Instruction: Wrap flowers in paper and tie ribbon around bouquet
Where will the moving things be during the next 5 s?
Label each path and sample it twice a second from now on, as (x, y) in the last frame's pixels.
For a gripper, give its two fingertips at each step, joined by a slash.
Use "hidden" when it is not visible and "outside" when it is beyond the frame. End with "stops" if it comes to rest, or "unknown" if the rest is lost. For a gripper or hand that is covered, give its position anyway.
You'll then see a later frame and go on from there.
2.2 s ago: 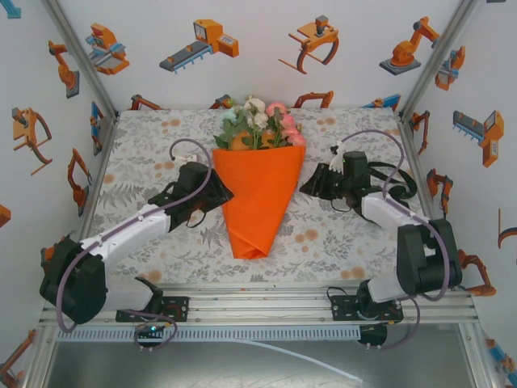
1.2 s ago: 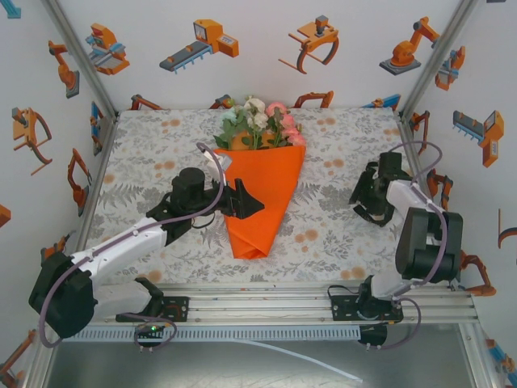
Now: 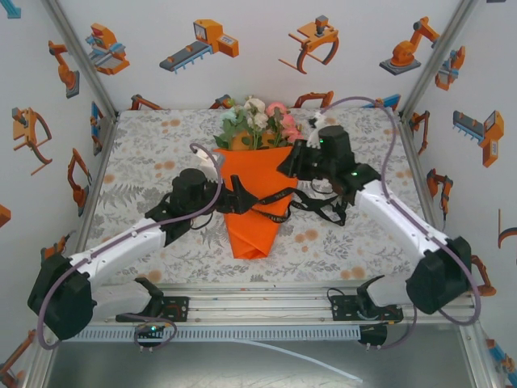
black printed ribbon: (303, 204) (303, 204) (302, 204) (301, 201) (297, 199) (294, 200) (291, 201) (283, 206) (274, 215) (265, 223) (258, 228)
robot's left gripper: (235, 183)/(252, 185) (246, 187)/(261, 189) (247, 187)/(262, 188) (248, 184)/(263, 186) (277, 166)/(286, 170) (302, 159)/(303, 159) (261, 146)/(261, 146) (225, 158)/(225, 158) (158, 157)/(158, 157) (33, 204)/(33, 204) (69, 203)/(69, 203)
robot's right gripper: (284, 154)/(293, 156) (354, 183)/(363, 189) (350, 193)/(350, 193) (345, 137)/(345, 137) (317, 136)/(317, 136) (312, 138)/(312, 138) (346, 166)/(357, 171) (340, 196)/(353, 200) (357, 207)/(357, 207) (511, 195)/(511, 195) (488, 190)/(488, 190)

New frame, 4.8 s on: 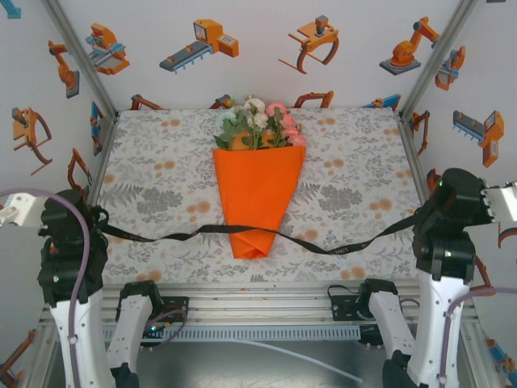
black printed ribbon: (260, 229) (254, 228) (257, 227) (260, 226) (267, 264) (268, 257) (273, 253) stops
robot's left gripper: (54, 203)/(54, 203) (98, 195)/(98, 195) (112, 185)/(112, 185) (107, 189)/(107, 189) (78, 207)/(78, 207) (100, 214)/(100, 214) (104, 202)/(108, 183) (170, 171)/(185, 156) (212, 195)/(228, 186) (222, 195)/(232, 189) (230, 187)/(231, 186)
robot's right gripper: (502, 194)/(502, 194) (422, 169)/(434, 184) (289, 205)/(299, 193) (274, 228)/(274, 228) (287, 257)/(287, 257) (304, 242)/(305, 237) (300, 222)/(322, 201) (290, 187)/(314, 192) (283, 195)/(294, 201) (281, 194)/(288, 199) (283, 194)/(286, 196)

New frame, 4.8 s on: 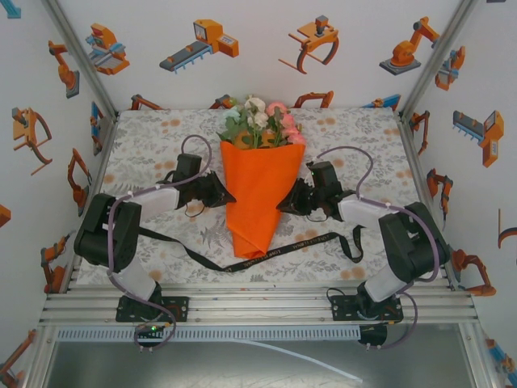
bouquet in orange paper: (258, 171) (261, 174) (262, 178) (263, 182) (262, 184) stops
black printed ribbon: (273, 253) (273, 253) (273, 253) (273, 253) (273, 253) (273, 253) (273, 253) (273, 253) (268, 255) (263, 241) (258, 229)
robot's left gripper: (228, 190)/(230, 189) (234, 188)/(235, 187) (235, 193)/(236, 193) (238, 196)/(238, 196) (229, 205)/(238, 199) (171, 197)/(183, 185) (133, 237)/(144, 222) (151, 249)/(160, 233) (151, 215)/(151, 215) (128, 174)/(128, 174) (114, 152)/(114, 152)
robot's right gripper: (282, 195)/(286, 198) (285, 196)/(287, 197) (287, 199)/(301, 207) (288, 206)/(289, 206) (284, 209)/(297, 217) (332, 189)/(350, 204) (356, 211)/(372, 223) (360, 206)/(360, 206) (360, 200)/(360, 200) (360, 183)/(360, 183) (340, 179)/(350, 185)

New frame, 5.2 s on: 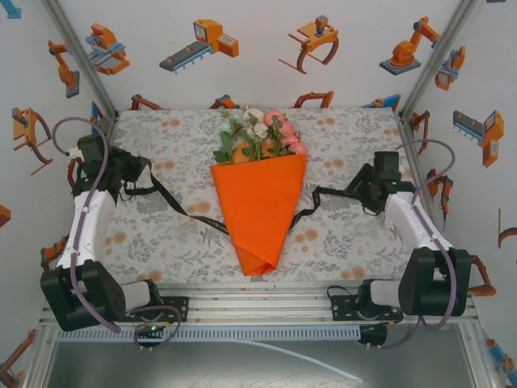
black printed ribbon: (257, 228) (260, 228) (263, 228) (265, 228) (257, 221) (240, 209) (233, 202) (240, 200) (247, 199) (251, 198) (251, 199)
robot's left gripper: (131, 155)/(131, 155) (165, 161)/(165, 161) (160, 161)/(160, 161) (158, 164)/(158, 164) (170, 158)/(170, 158) (176, 156)/(176, 156) (179, 157)/(179, 157) (282, 150)/(287, 153) (215, 138)/(229, 140) (170, 175)/(186, 167) (174, 172)/(193, 164)
robot's right gripper: (357, 182)/(370, 193) (383, 190)/(389, 208) (388, 188)/(391, 206) (408, 195)/(408, 195) (411, 134)/(411, 134) (232, 115)/(233, 115) (224, 119)/(239, 125) (319, 138)/(331, 147) (280, 130)/(293, 129) (233, 177)/(241, 167) (241, 181)/(246, 174)

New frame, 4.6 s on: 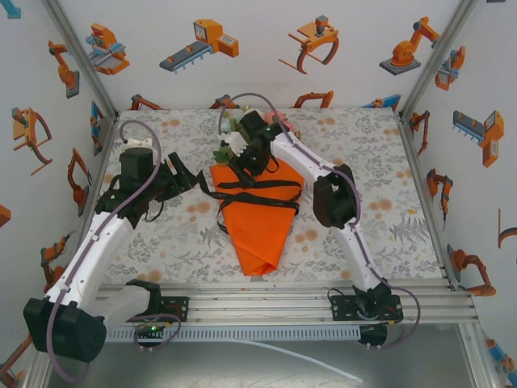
robot's left gripper: (170, 174)/(186, 167) (175, 172)/(194, 164) (177, 172)/(196, 164) (181, 170)/(200, 163) (182, 171)/(202, 163) (223, 162)/(239, 166) (264, 180)/(274, 193) (273, 184)/(281, 198) (269, 193)/(273, 201) (270, 197)/(270, 197) (273, 175)/(273, 175)
robot's right gripper: (235, 178)/(243, 169) (241, 182)/(246, 175) (244, 173)/(244, 173) (270, 176)/(279, 166) (270, 180)/(270, 180) (275, 127)/(275, 127) (291, 129)/(291, 129) (298, 133)/(298, 133) (297, 134)/(297, 134) (296, 135)/(296, 135) (274, 172)/(276, 173)

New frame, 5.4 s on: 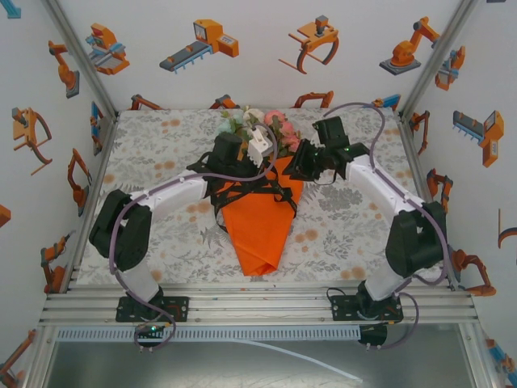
black printed ribbon: (251, 192) (250, 192) (250, 192) (249, 198) (250, 201) (253, 202) (255, 204) (255, 204) (259, 203) (260, 207) (257, 215)
robot's left gripper: (272, 172)/(272, 172) (271, 170)/(271, 170) (272, 169)/(272, 169) (270, 169)/(270, 169) (267, 167)/(267, 167) (250, 170)/(261, 174) (188, 192)/(193, 186) (199, 207)/(204, 198) (186, 193)/(186, 193) (162, 192)/(162, 192) (125, 210)/(125, 210)
robot's right gripper: (288, 161)/(295, 165) (276, 186)/(284, 185) (268, 188)/(277, 185) (269, 184)/(269, 184) (301, 169)/(301, 169) (314, 174)/(314, 174) (308, 172)/(308, 172) (308, 173)/(308, 173) (325, 152)/(325, 152) (362, 163)/(362, 163) (386, 198)/(386, 198)

